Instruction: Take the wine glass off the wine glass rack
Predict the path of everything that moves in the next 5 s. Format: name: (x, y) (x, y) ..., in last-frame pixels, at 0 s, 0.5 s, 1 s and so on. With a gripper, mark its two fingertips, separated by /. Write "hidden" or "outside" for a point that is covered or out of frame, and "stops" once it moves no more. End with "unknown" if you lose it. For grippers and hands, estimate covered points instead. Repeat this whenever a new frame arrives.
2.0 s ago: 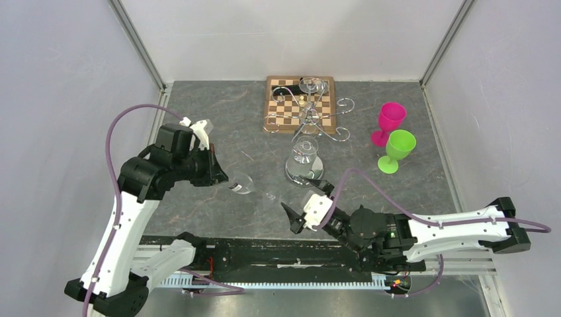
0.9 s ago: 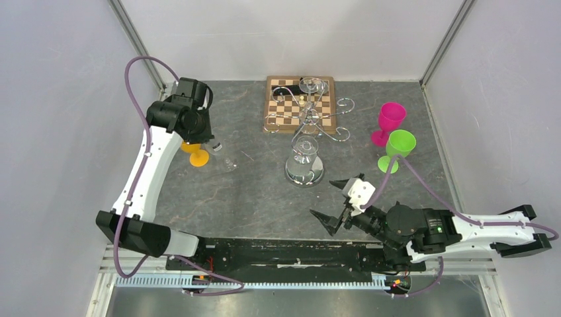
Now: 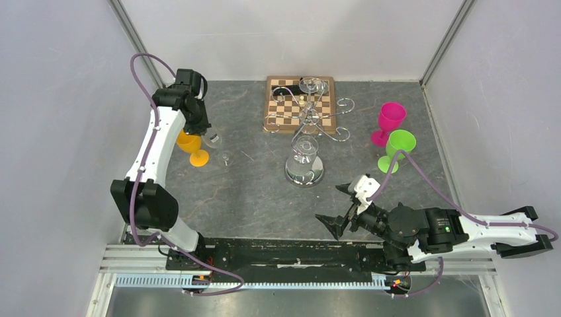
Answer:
robot's left gripper: (202, 134)/(202, 134) (201, 133)/(204, 133) (197, 129)/(211, 127) (199, 124)/(215, 121) (215, 139)/(229, 138) (226, 149)/(239, 150) (229, 155)/(242, 158) (232, 158)/(244, 161) stops
robot's right gripper: (315, 214)/(334, 187) (319, 212)/(339, 187) (325, 203)/(350, 186) (331, 191)/(357, 175) (330, 175)/(352, 165) (318, 165)/(340, 160) (314, 137)/(336, 137) (311, 137)/(324, 141) (309, 146)/(317, 151) (311, 146)/(314, 148) (314, 146)/(315, 147)

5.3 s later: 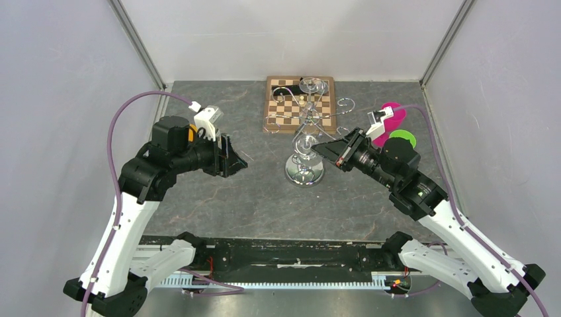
ribbed clear wine glass: (305, 152) (305, 152) (299, 153) (293, 151) (290, 148) (293, 146) (297, 144) (305, 148) (311, 153) (311, 166) (305, 180)
robot's left gripper: (234, 160)/(246, 164) (233, 160)/(245, 164) (233, 160)/(245, 164) (233, 160)/(246, 164) (233, 160)/(246, 164) (234, 160)/(246, 164) (234, 160)/(246, 164) (235, 160)/(247, 164) (236, 161)/(248, 164) (241, 171)/(252, 174) (253, 186)/(261, 185)
robot's right gripper: (314, 146)/(314, 146) (313, 148)/(313, 148) (304, 150)/(304, 150) (298, 147)/(299, 147) (296, 143)/(296, 143) (299, 139)/(299, 139) (303, 137)/(303, 138) (311, 138)/(312, 138) (320, 148)/(320, 148) (324, 165)/(324, 165) (312, 185)/(312, 185)

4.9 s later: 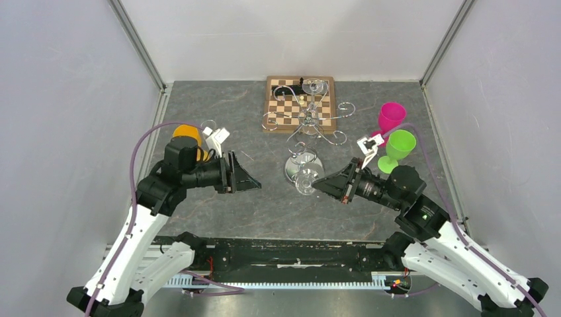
ribbed clear wine glass: (306, 179) (296, 192) (284, 190) (273, 188) (262, 185) (257, 185) (255, 183) (254, 185) (255, 191) (254, 205) (248, 221)
robot's left gripper: (252, 185)/(260, 185) (258, 194)/(263, 190) (258, 202)/(261, 197) (260, 203)/(262, 196) (260, 203)/(260, 197) (259, 203)/(259, 198) (259, 198)/(259, 198) (259, 199)/(259, 199) (260, 206)/(260, 206) (254, 217)/(254, 217) (241, 240)/(241, 240)
robot's right gripper: (313, 183)/(313, 183) (300, 203)/(300, 203) (288, 202)/(288, 202) (279, 204)/(279, 204) (268, 205)/(268, 205) (261, 207)/(261, 207) (259, 205)/(259, 205) (259, 209)/(260, 203) (269, 212)/(272, 190) (282, 214)/(285, 191) (285, 226)/(282, 200)

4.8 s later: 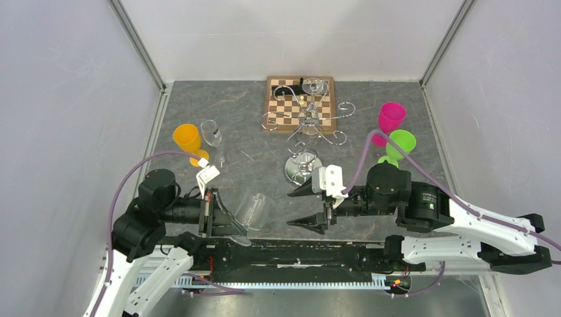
ribbed clear wine glass: (250, 216) (245, 229) (242, 236) (240, 239) (238, 242) (244, 243) (265, 238) (288, 224) hidden hidden (399, 176)
robot's left gripper: (246, 230)/(246, 230) (237, 247)/(237, 247) (235, 251)/(235, 251) (233, 253)/(233, 253) (231, 255)/(231, 255) (233, 248)/(233, 254) (235, 238)/(236, 248) (237, 229)/(240, 240) stops
robot's right gripper: (287, 221)/(287, 196) (277, 236)/(271, 211) (267, 248)/(259, 227) (259, 249)/(254, 240) (253, 246)/(253, 245) (258, 249)/(257, 248) (278, 247)/(277, 247) (306, 223)/(306, 223) (341, 192)/(341, 192) (371, 174)/(371, 174) (395, 168)/(395, 168)

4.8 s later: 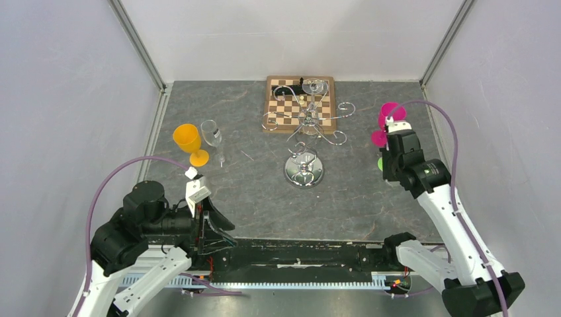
ribbed clear wine glass: (393, 177) (414, 173) (420, 175) (424, 177) (424, 177) (425, 175) (426, 174) (426, 174) (426, 174) hidden (429, 173)
robot's left gripper: (236, 227)/(238, 241) (235, 225)/(238, 243) (234, 227)/(237, 245) (232, 226)/(236, 244) (231, 226)/(236, 243) (232, 224)/(237, 241) (233, 216)/(241, 232) (230, 205)/(241, 217) (227, 190)/(241, 199) (224, 188)/(239, 196) (215, 193)/(229, 201)
robot's right gripper: (390, 171)/(390, 170) (412, 164)/(413, 164) (424, 164)/(425, 164) (422, 169)/(422, 170) (422, 166)/(424, 167) (422, 153)/(436, 161) (425, 119)/(444, 128) (389, 94)/(409, 99) (347, 89)/(365, 88) (306, 108)/(325, 104) (291, 116)/(314, 113)

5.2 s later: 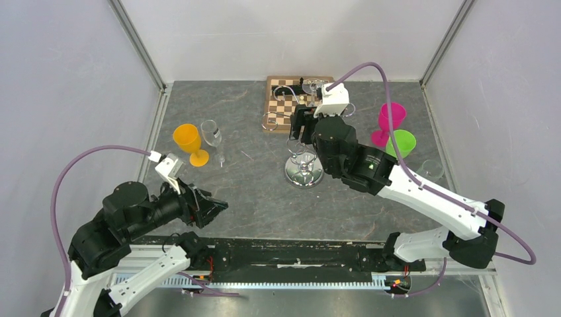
tall clear wine glass: (310, 109) (310, 109) (310, 109) (310, 109) (310, 109) (309, 108) (303, 108) (294, 115) (280, 127) (275, 132) (274, 131)
robot's left gripper: (213, 194)/(227, 202) (211, 196)/(225, 204) (209, 196)/(224, 204) (208, 197)/(223, 205) (206, 197)/(222, 205) (204, 199)/(220, 207) (204, 199)/(220, 207) (205, 195)/(221, 204) (215, 184)/(230, 193) (228, 161)/(243, 168) (229, 145)/(246, 148)
robot's right gripper: (294, 114)/(317, 113) (299, 109)/(319, 109) (303, 106)/(314, 106) (308, 104)/(312, 104) (303, 105)/(315, 106) (304, 107)/(309, 108) (307, 108)/(307, 108) (311, 114)/(311, 114) (308, 120)/(309, 119) (304, 124)/(304, 123) (301, 121)/(303, 118)

